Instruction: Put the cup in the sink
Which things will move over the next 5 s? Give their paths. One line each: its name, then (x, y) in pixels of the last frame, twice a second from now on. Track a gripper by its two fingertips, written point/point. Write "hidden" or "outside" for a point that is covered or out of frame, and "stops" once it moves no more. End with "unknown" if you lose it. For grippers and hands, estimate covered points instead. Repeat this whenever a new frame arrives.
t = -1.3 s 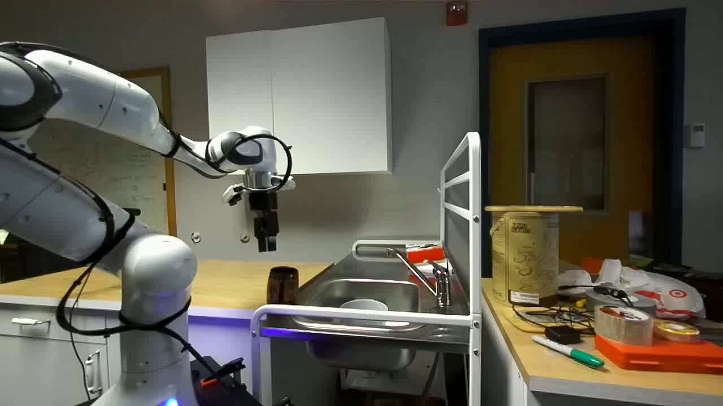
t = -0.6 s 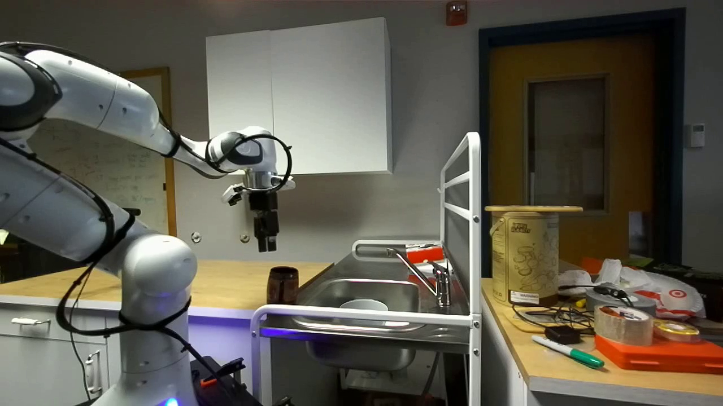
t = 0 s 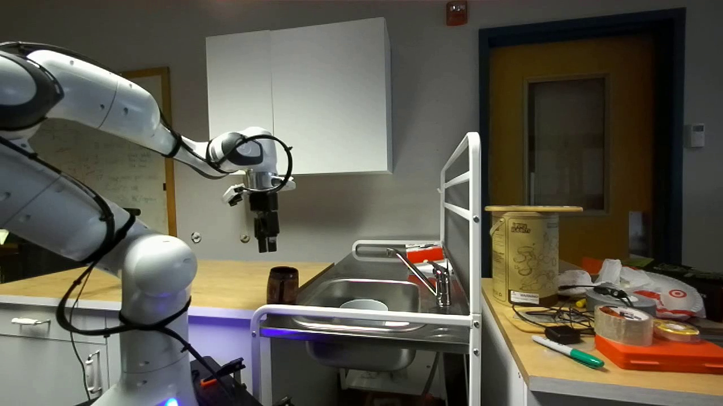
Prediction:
dark brown translucent cup: (282, 286) (282, 286) (282, 286) (282, 286) (282, 286) (283, 286) (293, 283) (305, 278) (317, 274) (335, 280) (350, 297)
gripper: (273, 251)/(264, 252) (284, 255)/(273, 255) (292, 263)/(276, 264) (300, 271)/(279, 272) (304, 279)/(287, 280) (300, 282)/(296, 282) (296, 278)/(294, 278) (306, 266)/(304, 267) (323, 268)/(322, 268) (342, 273)/(341, 273) (354, 290)/(354, 290)

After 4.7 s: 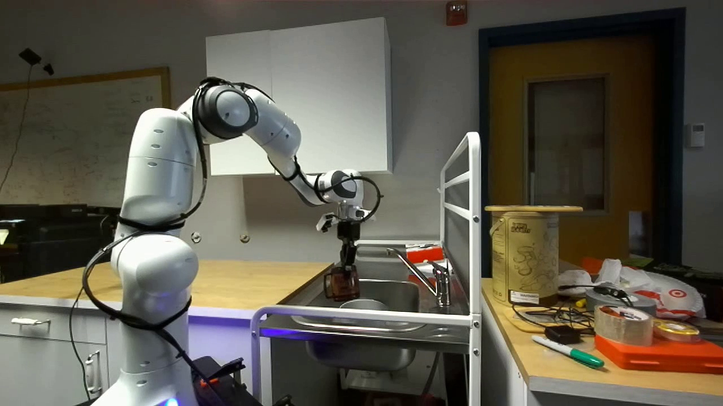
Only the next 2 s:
dark brown translucent cup: (343, 283) (354, 309) (351, 326) stops
gripper: (348, 278)/(347, 278) (358, 305)/(358, 305) (354, 327)/(354, 326) (355, 323)/(358, 321) (354, 315)/(358, 312)

